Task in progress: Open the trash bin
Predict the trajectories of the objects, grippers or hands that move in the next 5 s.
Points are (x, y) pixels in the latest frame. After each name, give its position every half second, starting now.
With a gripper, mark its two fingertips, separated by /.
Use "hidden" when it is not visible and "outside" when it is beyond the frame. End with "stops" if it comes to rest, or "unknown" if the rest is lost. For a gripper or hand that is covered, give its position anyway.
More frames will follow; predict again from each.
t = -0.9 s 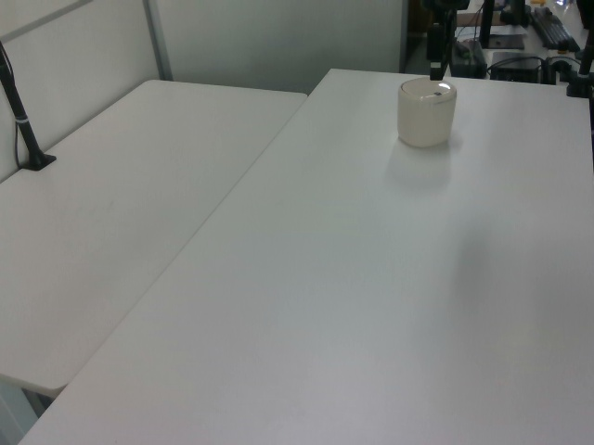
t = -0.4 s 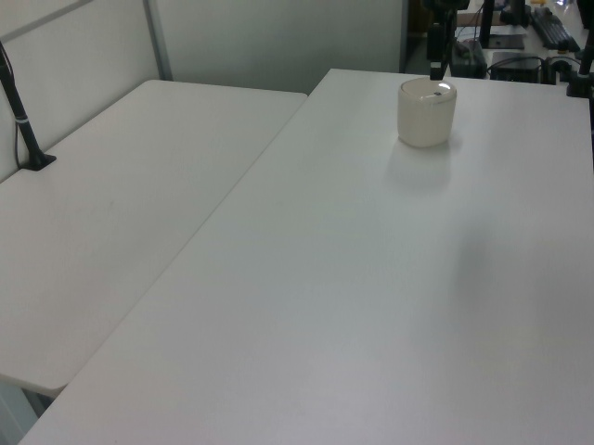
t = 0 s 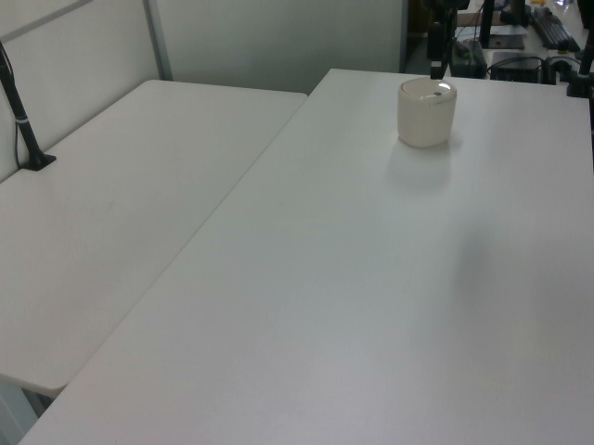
gripper: (446, 59)/(437, 78) (443, 71)/(440, 78) (442, 66)/(442, 67) (438, 62)/(438, 62) (438, 62)/(438, 63) (444, 78)/(444, 78) (441, 91)/(440, 91) (439, 89)/(439, 89) (419, 68)/(418, 68) (416, 74)/(416, 75) (422, 76)/(421, 78)

